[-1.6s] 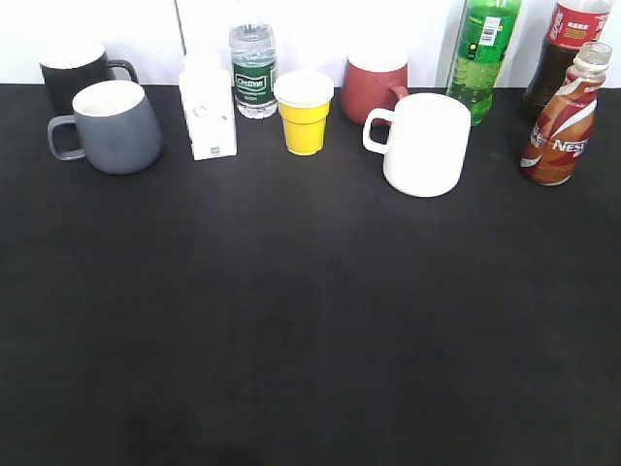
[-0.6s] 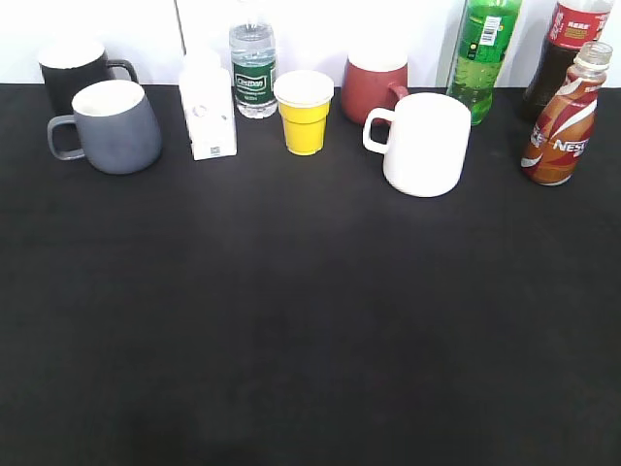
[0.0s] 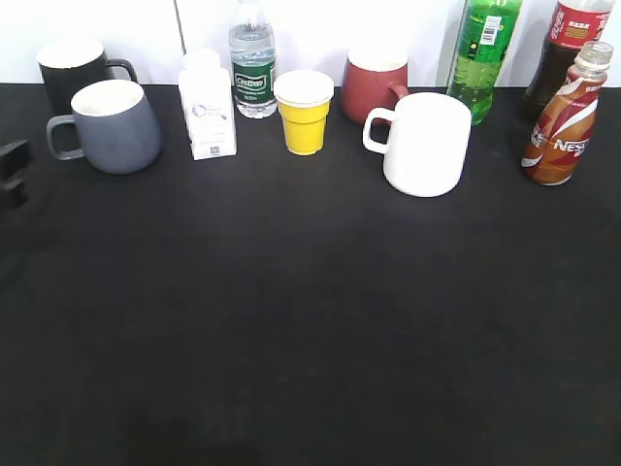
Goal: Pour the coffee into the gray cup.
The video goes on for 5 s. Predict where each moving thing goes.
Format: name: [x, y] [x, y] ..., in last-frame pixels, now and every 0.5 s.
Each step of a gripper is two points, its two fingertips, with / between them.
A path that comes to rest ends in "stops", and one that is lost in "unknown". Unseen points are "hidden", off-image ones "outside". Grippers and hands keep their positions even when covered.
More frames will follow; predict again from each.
gray mug: [111, 127] [116, 129] [122, 131] [177, 175] [223, 212] [223, 212] [223, 212] [223, 212] [223, 210] [233, 219] [247, 236]
brown Nescafe coffee bottle: [565, 118] [565, 118] [565, 118] [565, 118] [565, 118] [567, 116] [568, 116] [569, 115] [588, 105] [491, 71] [374, 50]
robot's left gripper: outside/[23, 151] [32, 136]/[67, 137] [82, 127]/[89, 128] [115, 143]/[122, 145] [184, 179]/[190, 182] [184, 179]/[190, 182] [184, 179]/[190, 182] [184, 179]/[190, 182] [184, 179]/[190, 182] [198, 182]/[204, 185] [209, 186]/[215, 189]
robot's right gripper: outside outside outside outside [604, 145]/outside [535, 138]/[591, 135] [527, 126]/[575, 125] [526, 125]/[569, 124] [533, 123]/[578, 121] [481, 21]/outside [319, 92]/[354, 40]

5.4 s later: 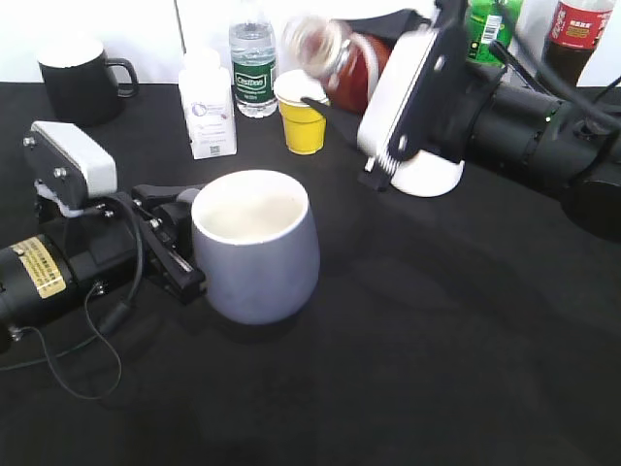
gray mug: [252, 247] [258, 262] [258, 263] [260, 269] [260, 268] [259, 266] [259, 267] [259, 268] [259, 268] [258, 267] [248, 249]
brown Nescafe coffee bottle: [351, 68] [337, 90] [335, 95] [337, 91] [339, 89] [339, 89] [339, 89] [339, 89] [338, 89] [334, 89] [361, 70]
robot's left gripper: [221, 195]/[227, 199] [229, 202]/[234, 207] [230, 201]/[235, 206] [234, 206]/[239, 211] [233, 205]/[238, 210] stops
robot's right gripper: [311, 95]/[337, 33] [308, 100]/[319, 33] [308, 101]/[315, 35] [316, 90]/[324, 24] [317, 89]/[323, 24] [317, 89]/[323, 24] [318, 88]/[323, 24] [318, 88]/[323, 24] [318, 87]/[322, 24] [317, 89]/[324, 24] [311, 74]/[345, 15]

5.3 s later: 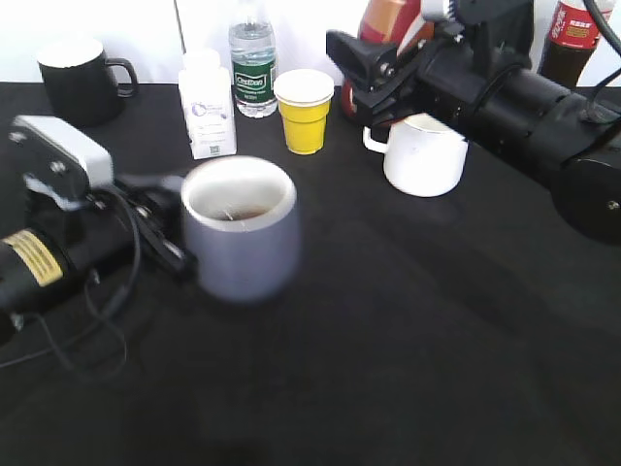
gray mug: [237, 228] [135, 151] [112, 126] [117, 130] stops
brown Nescafe coffee bottle: [393, 47] [400, 63] [402, 68] [402, 66] [524, 43] [577, 64] [556, 96] [552, 101] stops
robot's left gripper: [198, 182]/[204, 185] [21, 114]/[29, 115] [71, 120]/[79, 121] [63, 120]/[83, 122] [44, 168]/[68, 171] [100, 144]/[124, 150] [100, 145]/[124, 151] [100, 145]/[124, 151] [84, 115]/[109, 120] outside outside
robot's right gripper: [337, 45]/[383, 24] [343, 66]/[388, 50] [346, 73]/[391, 59] [345, 66]/[390, 53] [437, 15]/[485, 8] [545, 88]/[587, 88] [510, 110]/[550, 106] [523, 132]/[572, 127] [609, 113]/outside outside outside

